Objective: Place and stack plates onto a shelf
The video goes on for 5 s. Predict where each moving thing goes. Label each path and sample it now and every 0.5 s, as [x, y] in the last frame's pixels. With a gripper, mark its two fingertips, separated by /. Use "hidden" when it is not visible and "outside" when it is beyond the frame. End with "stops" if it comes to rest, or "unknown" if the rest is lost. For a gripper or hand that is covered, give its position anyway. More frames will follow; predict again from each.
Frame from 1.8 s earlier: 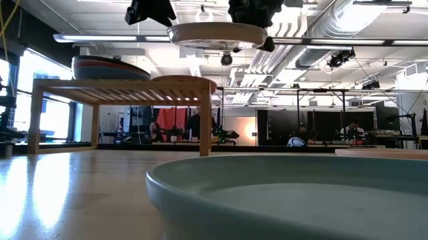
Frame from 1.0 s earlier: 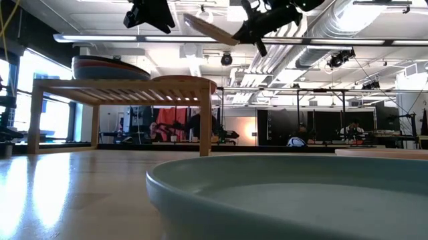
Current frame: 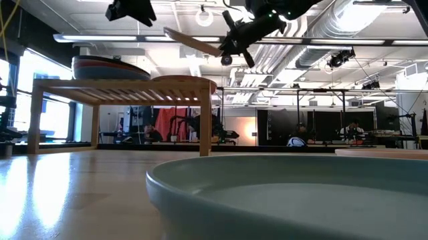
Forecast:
peach plate: [194, 42] [188, 59] [185, 70] [185, 73] [185, 75] [184, 78] stops
robot's left gripper: [152, 27]/[155, 22] [147, 21]/[150, 17] [144, 23]/[147, 19] [143, 24]/[146, 19] [143, 24]/[146, 19] [143, 24]/[146, 19] [143, 24]/[146, 19] [127, 36]/[131, 33] [128, 53]/[132, 50] [134, 66]/[138, 65] [122, 70]/[126, 70]
robot's right gripper: [213, 53]/[213, 53] [208, 64]/[208, 64] [210, 75]/[210, 75] [209, 77]/[209, 77] [208, 76]/[208, 76] [205, 73]/[210, 78] [212, 66]/[216, 71] [210, 62]/[215, 68] [203, 55]/[207, 62] stops

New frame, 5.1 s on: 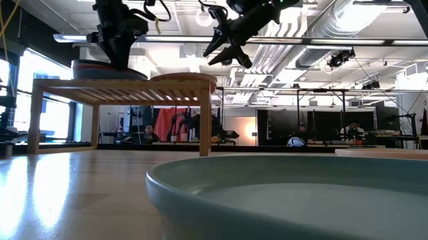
robot's left gripper: [121, 70]/[125, 70] [127, 59]/[131, 58] [144, 45]/[147, 43] [148, 41]/[151, 39] [147, 42]/[151, 39] [147, 42]/[150, 40] [138, 46]/[141, 44] [134, 43]/[136, 40] [132, 40]/[133, 36] [130, 36]/[131, 32] [130, 36]/[131, 32]
robot's right gripper: [203, 55]/[207, 62] [214, 68]/[218, 73] [218, 72]/[223, 77] [214, 76]/[219, 80] [208, 75]/[214, 80] [207, 73]/[212, 78] [230, 62]/[236, 67] [271, 70]/[278, 74] [338, 109]/[347, 109] [370, 146]/[379, 144] [381, 170]/[389, 168]

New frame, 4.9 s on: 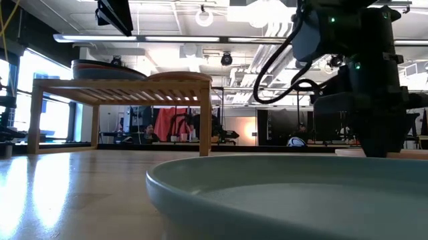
peach plate: [393, 159] [389, 149] [369, 116] [328, 85] [275, 70] [235, 58] [206, 43] [191, 46] [185, 60] [181, 67] [180, 70]
robot's left gripper: [130, 36]/[131, 32] [130, 36]/[131, 32] [130, 37]/[131, 32] [130, 37]/[131, 32] [130, 37]/[132, 33] [131, 40]/[135, 36] [131, 41]/[137, 37] [134, 47]/[140, 44] [138, 52]/[144, 50] stops
robot's right gripper: [379, 169]/[388, 167] [373, 161]/[373, 161] [335, 105]/[335, 105] [307, 72]/[307, 72] [266, 62]/[266, 62] [235, 55]/[235, 55] [213, 36]/[213, 36] [205, 48]/[205, 48] [202, 61]/[202, 61] [199, 68]/[199, 68] [201, 70]/[201, 70]

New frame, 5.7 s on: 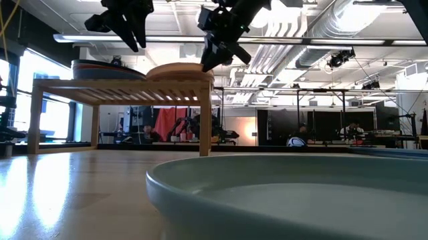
green plate: [314, 201] [314, 201] [314, 201] [314, 201] [314, 201] [314, 201] [314, 201] [314, 201] [314, 201] [319, 200] [314, 178]
robot's left gripper: [137, 52]/[143, 49] [137, 52]/[143, 49] [136, 51]/[142, 48] [128, 40]/[131, 35] [122, 33]/[124, 27] [122, 31]/[123, 24] [118, 24]/[119, 17] [121, 26]/[122, 19] stops
robot's right gripper: [202, 71]/[200, 69] [207, 73]/[205, 71] [214, 60]/[212, 58] [236, 47]/[237, 48] [268, 31]/[268, 37] [322, 43]/[321, 53] [357, 104]/[356, 110] [352, 134]/[350, 138] [350, 160]/[348, 163] [348, 172]/[348, 173] [345, 155]/[345, 155]

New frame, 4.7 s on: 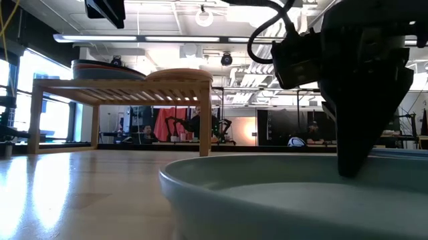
green plate: [322, 200] [309, 164] [293, 126] [261, 77] [239, 64] [222, 56] [212, 50] [210, 46] [208, 41] [196, 37] [189, 33]
robot's left gripper: [121, 28]/[122, 22] [121, 29]/[122, 22] [122, 29]/[122, 22] [112, 39]/[112, 34] [126, 59]/[133, 54] [164, 49]/[171, 42] [165, 50]/[171, 44] [166, 48]/[167, 47] [165, 47]/[166, 47] [159, 55]/[159, 55] [156, 48]/[156, 48]
robot's right gripper: [348, 172]/[348, 173] [331, 132]/[331, 132] [284, 82]/[284, 82] [268, 53]/[268, 53] [252, 46]/[252, 46] [239, 44]/[239, 44] [232, 41]/[232, 41] [230, 40]/[230, 40] [228, 37]/[229, 39] [227, 29]/[231, 36] [235, 25]/[239, 31]

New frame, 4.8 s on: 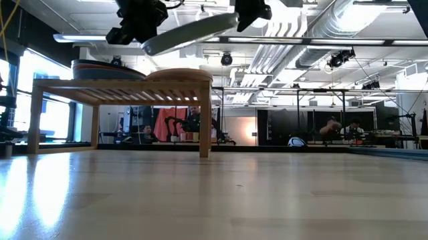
green plate: [191, 34] [187, 32] [184, 33] [184, 52] [181, 64] [180, 69] [179, 71] [178, 70] [179, 74] stops
robot's left gripper: [156, 54]/[156, 54] [156, 44]/[156, 44] [156, 37]/[156, 37] [153, 57]/[153, 57] [152, 68]/[152, 68] [150, 72]/[150, 72] [150, 71]/[150, 71] [148, 71]/[150, 71] [144, 72]/[149, 70] [145, 63]/[150, 61] [149, 44]/[153, 40]

